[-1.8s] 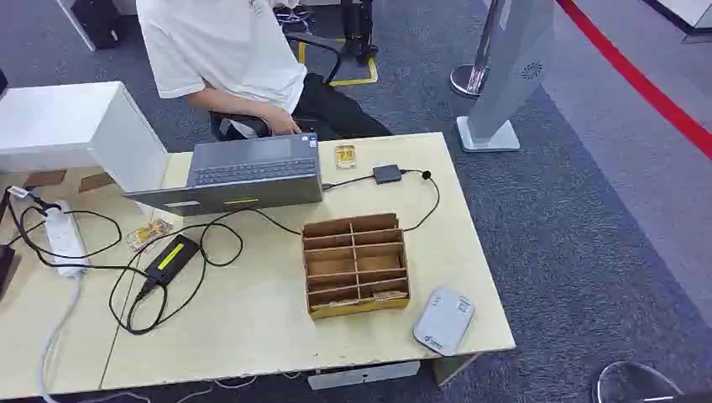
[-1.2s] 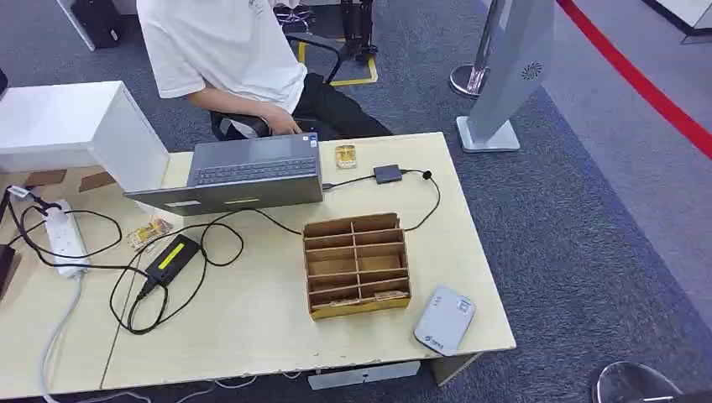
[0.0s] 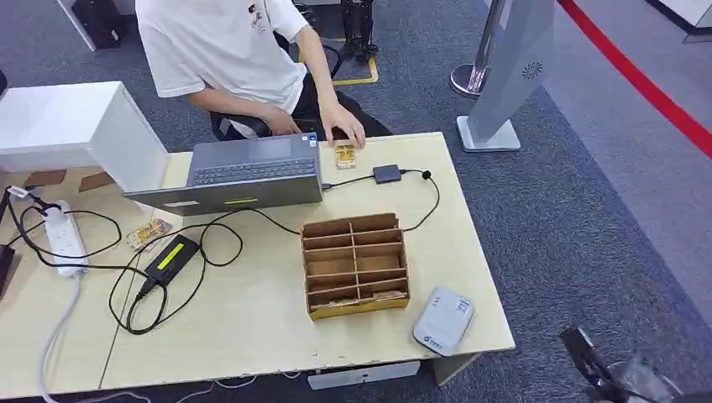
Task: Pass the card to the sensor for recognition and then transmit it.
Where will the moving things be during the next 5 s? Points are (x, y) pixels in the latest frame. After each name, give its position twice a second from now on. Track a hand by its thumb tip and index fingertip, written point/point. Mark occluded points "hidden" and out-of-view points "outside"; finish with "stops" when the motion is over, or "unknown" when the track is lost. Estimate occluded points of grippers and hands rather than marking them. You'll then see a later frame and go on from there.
yellow printed card: (345, 156) (348, 152) (350, 149) (355, 143) (369, 130) (379, 119) (383, 116) (396, 131) (413, 156) (420, 176) (427, 195)
robot hand: outside outside outside (455, 101)/(453, 45) (409, 119)/(393, 55) (382, 125)/(365, 79) (384, 120)/(380, 107) (398, 134)/(396, 123) (418, 159)/(417, 149) (425, 179)/(425, 169) (433, 200)/(433, 189)
human hand on the left: (300, 131)/(293, 138) (300, 131)/(292, 138) (299, 131)/(291, 138) (298, 131)/(290, 138) (298, 131)/(290, 138) (298, 131)/(290, 138) (298, 131)/(290, 138) (305, 118)/(299, 126) (315, 99)/(310, 109) outside outside
human hand on the right: (332, 145)/(356, 146) (336, 142)/(355, 147) (339, 139)/(354, 147) (345, 135)/(356, 145) (358, 124)/(369, 132) (368, 117)/(376, 123) (364, 106)/(370, 111) (338, 95)/(340, 102) (315, 99)/(312, 111) (316, 102)/(315, 118) (317, 104)/(318, 126)

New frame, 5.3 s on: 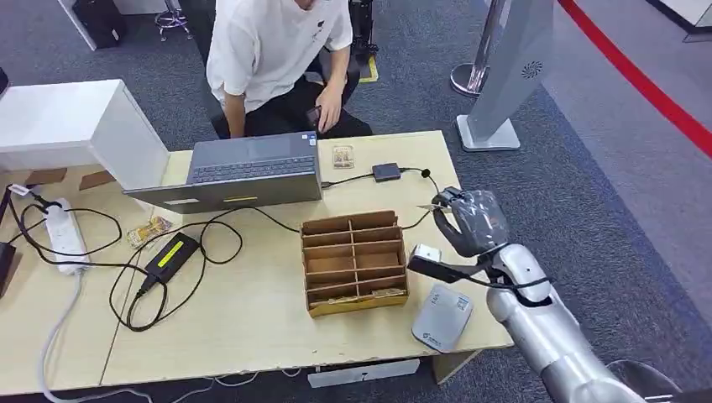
yellow printed card: (431, 207) (445, 214) (457, 224) (459, 245) (461, 264) (463, 275) (466, 278) (473, 282) (479, 285) (467, 261) (443, 218)
robot hand: (437, 212)/(437, 200) (451, 219)/(451, 208) (463, 229)/(463, 219) (467, 249)/(467, 239) (469, 269)/(469, 259) (469, 278)/(470, 268) (472, 283)/(473, 273) (478, 286)/(479, 276) (484, 289)/(485, 279) (471, 265)/(472, 255) (446, 222)/(446, 212)
human hand on the left: outside outside (283, 126)/(280, 135) (274, 120)/(279, 133) (265, 120)/(270, 133) (266, 117)/(273, 132) (262, 120)/(266, 134) (249, 126)/(248, 137) (236, 131)/(230, 140) (230, 134)/(221, 141) (230, 135)/(219, 139)
human hand on the right: (317, 106)/(320, 130) (312, 109)/(316, 131) (307, 108)/(314, 123) (296, 83)/(310, 83) (263, 57)/(273, 69) (272, 74)/(284, 79) (272, 73)/(282, 78) (278, 76)/(284, 81) (283, 78)/(285, 84) (292, 72)/(298, 72) (305, 59)/(318, 50)

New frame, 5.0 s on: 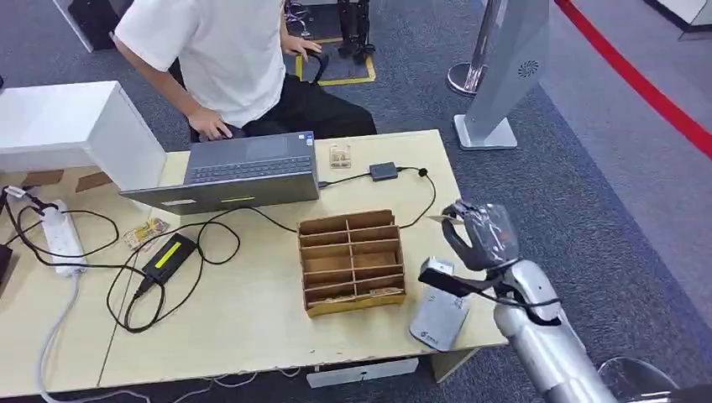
yellow printed card: (443, 218) (325, 116) (288, 127) (291, 129) (289, 125) hidden hidden (340, 149) stops
robot hand: (446, 222)/(446, 212) (331, 121)/(327, 108) (293, 132)/(285, 116) (297, 136)/(287, 115) (299, 154)/(276, 101) (311, 191)/(296, 116) (336, 230)/(339, 155) (358, 271)/(365, 200) (376, 321)/(381, 253) (376, 351)/(374, 283) (365, 346)/(356, 285)
human hand on the left: (230, 135)/(219, 139) (257, 131)/(248, 138) (278, 131)/(270, 137) (279, 132)/(270, 139) (285, 132)/(275, 138) (289, 131)/(279, 137) (290, 130)/(280, 137) (282, 130)/(276, 136) (261, 128)/(264, 133) (259, 131)/(252, 137) (255, 133)/(245, 139)
human hand on the right: (305, 59)/(318, 50) (301, 74)/(313, 76) (275, 125)/(286, 126) (286, 132)/(292, 127) (303, 121)/(314, 122) (336, 122)/(350, 127) (331, 134)/(350, 136) (327, 137)/(347, 134) (328, 114)/(344, 110) stops

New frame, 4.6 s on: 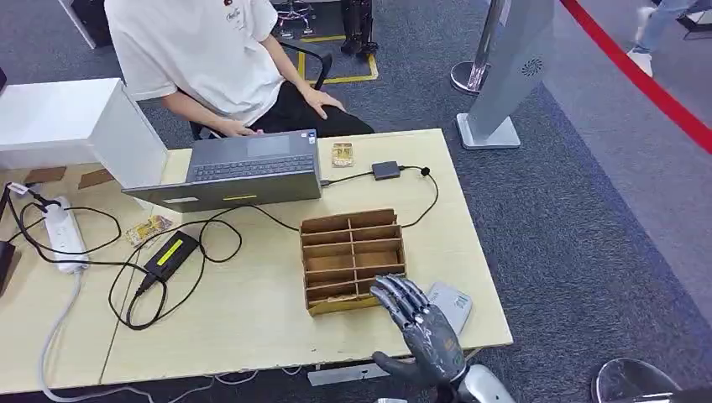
yellow printed card: (387, 293) hidden hidden (387, 293) (387, 293) (387, 291) (388, 288) (388, 286) (377, 252) (363, 212) (354, 158)
robot hand: (375, 356)/(372, 288) (363, 344)/(352, 284) (353, 328)/(338, 276) (365, 308)/(354, 253) (382, 303)/(374, 248) (386, 299)/(382, 257) (388, 295)/(388, 268) (390, 291)/(393, 279) (382, 257)/(385, 245) (370, 216)/(375, 203) (360, 163)/(361, 150)
human hand on the left: (259, 131)/(249, 138) (254, 133)/(244, 139) (249, 135)/(239, 140) (247, 135)/(238, 140) stops
human hand on the right: (325, 118)/(344, 111) (329, 114)/(345, 108) (333, 111)/(346, 105) (333, 111)/(346, 105) (333, 111)/(346, 105) (333, 111)/(347, 104) (333, 111)/(347, 104) (334, 110)/(348, 104) (340, 118)/(352, 127) (346, 132)/(350, 155) (344, 128)/(354, 132)

